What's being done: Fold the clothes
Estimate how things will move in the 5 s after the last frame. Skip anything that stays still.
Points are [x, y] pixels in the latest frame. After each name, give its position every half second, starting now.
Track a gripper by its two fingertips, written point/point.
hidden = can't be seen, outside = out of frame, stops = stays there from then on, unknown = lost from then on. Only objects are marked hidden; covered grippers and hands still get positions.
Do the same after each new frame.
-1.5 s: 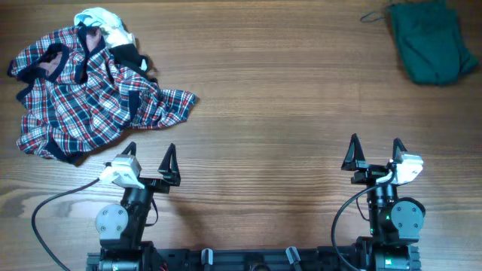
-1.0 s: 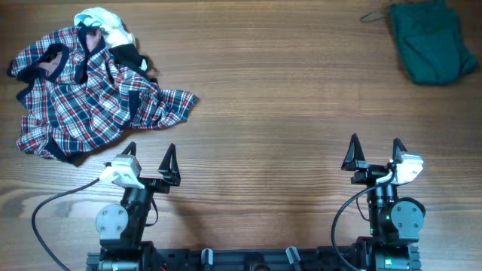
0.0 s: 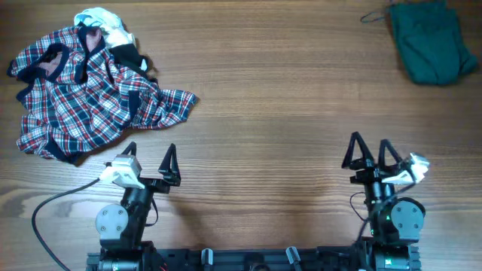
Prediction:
plaid shirt with navy trim: [89, 96] [89, 96] [89, 96] [89, 96] [89, 96] [108, 92] [158, 89] [211, 100] [244, 108] [246, 110] [247, 110]
black garment: [113, 69] [113, 69] [113, 69] [113, 69] [113, 69] [117, 67] [128, 66] [138, 68] [145, 69] stops
robot's left gripper: [135, 143]/[172, 145] [139, 113]/[175, 107] [100, 90]/[134, 75] [70, 99]/[98, 74] [76, 104]/[102, 78] [76, 104]/[103, 79] [114, 71]/[144, 57] [142, 57]/[175, 59] [201, 76]/[225, 82] [223, 78]/[237, 83] [227, 80]/[227, 80]
robot's right gripper: [356, 133]/[381, 140] [309, 104]/[330, 92] [197, 85]/[213, 63] [178, 97]/[201, 88] [180, 99]/[199, 98] [188, 107]/[189, 107] [284, 31]/[285, 31] [336, 28]/[336, 28] [335, 33]/[335, 33] [336, 33]/[337, 33] [339, 36]/[339, 35]

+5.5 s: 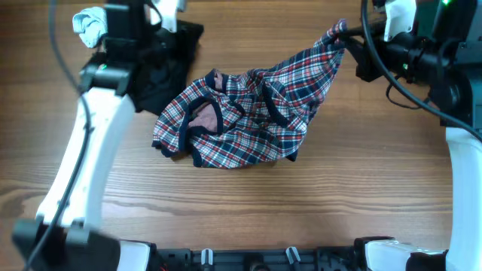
plaid shirt with navy trim: [247, 110] [247, 110] [249, 110] [274, 74] [313, 93] [320, 92] [307, 71] [300, 100] [302, 109] [304, 118] [304, 118]
robot's left gripper: [203, 30]/[203, 30] [214, 75]/[230, 75] [236, 79]/[236, 79] [165, 23]/[165, 23] [140, 58]/[140, 58] outside [214, 64]/[214, 64] [228, 127]/[228, 127] [211, 133]/[233, 133] [220, 104]/[253, 107] [200, 89]/[209, 88]
robot's right gripper: [342, 35]/[342, 35] [342, 35]/[342, 35] [344, 40]/[344, 40] [414, 37]/[414, 37] outside outside [420, 62]/[420, 62] [413, 95]/[413, 95] [398, 116]/[412, 123] [400, 91]/[430, 102] [367, 76]/[396, 75]

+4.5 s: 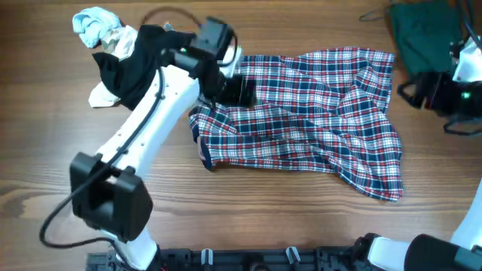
plaid shirt with navy trim: [304, 118] [304, 118] [304, 118] [304, 118] [304, 118] [304, 118] [303, 118] [301, 118] [296, 118] [275, 117] [275, 117]
robot's left gripper: [220, 104]/[253, 107] [200, 89]/[209, 88] [189, 98]/[208, 93] [212, 94]/[222, 93] [250, 106]/[270, 110] [219, 88]/[240, 93] [218, 84]/[232, 87] [228, 94]/[231, 95] [196, 85]/[196, 85] [114, 110]/[116, 109] [101, 104]/[131, 93]
robot's right gripper: [400, 91]/[430, 102] [367, 76]/[396, 75] [366, 77]/[396, 76] [366, 82]/[397, 82] [366, 82]/[397, 82] [366, 80]/[398, 80] [367, 79]/[398, 80] [367, 78]/[398, 80] [367, 78]/[398, 80] [367, 78]/[399, 80] [382, 101]/[426, 112]

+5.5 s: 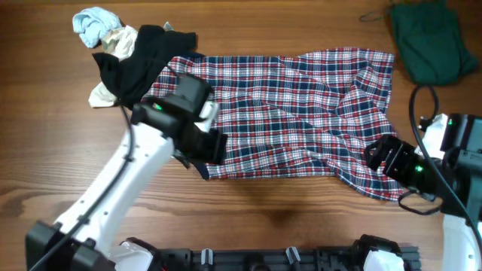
plaid shirt with navy trim: [275, 117] [275, 117] [275, 118] [273, 119] [273, 120] [273, 120] [273, 120] [269, 120] [261, 118] [258, 116] [258, 114]
robot's left gripper: [194, 150]/[222, 154] [211, 168]/[244, 153] [205, 184]/[222, 156] [211, 171]/[211, 169] [210, 168]/[211, 168] [210, 168]/[210, 168] [209, 168]/[210, 168] [209, 169]/[210, 168] [171, 166]/[172, 166] [181, 134]/[181, 134] [181, 128]/[193, 114]
robot's right gripper: [368, 150]/[405, 171] [364, 135]/[399, 157] [364, 133]/[396, 158] [364, 134]/[396, 159] [404, 160]/[426, 200] [381, 167]/[393, 202] [379, 169]/[391, 202] [384, 180]/[386, 183] [391, 175]/[391, 175] [385, 148]/[385, 148] [369, 116]/[381, 127]

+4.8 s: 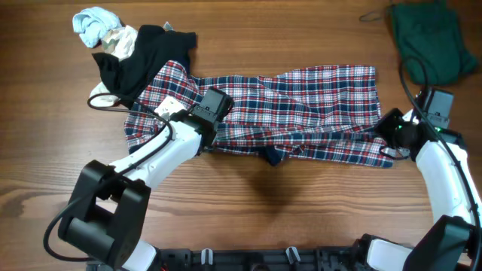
plaid shirt with navy trim: [258, 114] [259, 114] [260, 114] [260, 114] [260, 114] [260, 114] [260, 114] [262, 114] [264, 114] [269, 116] [271, 116]
robot's left gripper: [187, 129]/[188, 129] [167, 113]/[193, 90] [193, 123]/[193, 123] [208, 128]/[208, 128] [198, 139]/[198, 139] [182, 111]/[182, 111] [175, 65]/[175, 65] [186, 51]/[189, 50] [214, 69]/[218, 68] [196, 78]/[214, 67] [205, 78]/[219, 67]
robot's right gripper: [383, 127]/[383, 128] [358, 106]/[387, 124] [320, 123]/[320, 123] [297, 103]/[297, 103] [306, 99]/[306, 99] [306, 102]/[306, 102] [333, 77]/[344, 80] [362, 44]/[397, 53] [351, 54]/[383, 63] stops

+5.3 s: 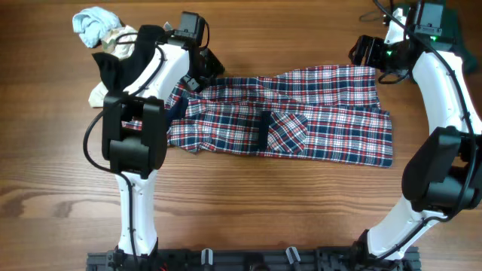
plaid shirt with navy trim: [271, 116] [271, 116] [267, 109] [267, 109] [267, 109] [267, 109] [265, 107] [256, 107] [252, 111] [253, 109] [254, 107]
robot's left gripper: [210, 85]/[222, 74] [219, 79]/[219, 79] [206, 54]/[206, 54] [207, 57]/[207, 57] [198, 72]/[221, 58] [206, 77]/[218, 67] [204, 70]/[204, 70] [183, 82]/[183, 82] [192, 78]/[192, 78] stops
robot's right gripper: [351, 54]/[383, 63] [351, 60]/[383, 69] [350, 63]/[379, 73] [350, 62]/[371, 69] [359, 65]/[362, 66] [358, 68]/[361, 69] [367, 61]/[367, 61] [368, 112]/[368, 112] [316, 89]/[325, 84] [314, 107]/[321, 98] [328, 85]/[328, 84]

